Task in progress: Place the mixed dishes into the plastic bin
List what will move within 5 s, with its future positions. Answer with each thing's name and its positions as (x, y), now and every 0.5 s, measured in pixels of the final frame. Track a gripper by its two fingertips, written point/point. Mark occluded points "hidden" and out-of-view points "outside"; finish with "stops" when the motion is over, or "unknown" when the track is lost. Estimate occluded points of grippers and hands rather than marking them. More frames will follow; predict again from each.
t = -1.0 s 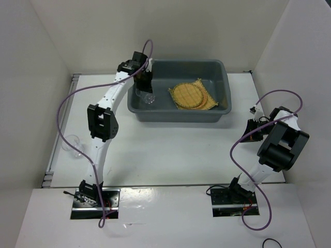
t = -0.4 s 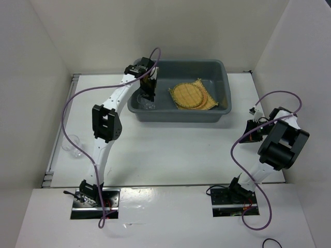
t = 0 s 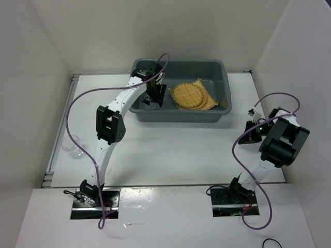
clear plastic cup: (73, 146) (73, 146) (73, 146) hidden hidden (67, 143) (67, 144) (66, 143) hidden hidden hidden
robot's left gripper: (149, 105)/(161, 106) (88, 83)/(106, 73) (65, 143)/(72, 126) (74, 148)/(79, 132) (79, 141)/(79, 140) (74, 116)/(74, 116) (65, 134)/(73, 117) (61, 143)/(68, 127) (71, 139)/(73, 137) (74, 129)/(77, 125) (59, 121)/(70, 108)
robot's right gripper: (239, 143)/(239, 143) (239, 142)/(239, 142) (238, 143)/(238, 143) (238, 143)/(238, 143) (238, 143)/(238, 143) (237, 144)/(238, 144) (237, 144)/(238, 144) (236, 144)/(236, 144) (232, 143)/(232, 143) stops

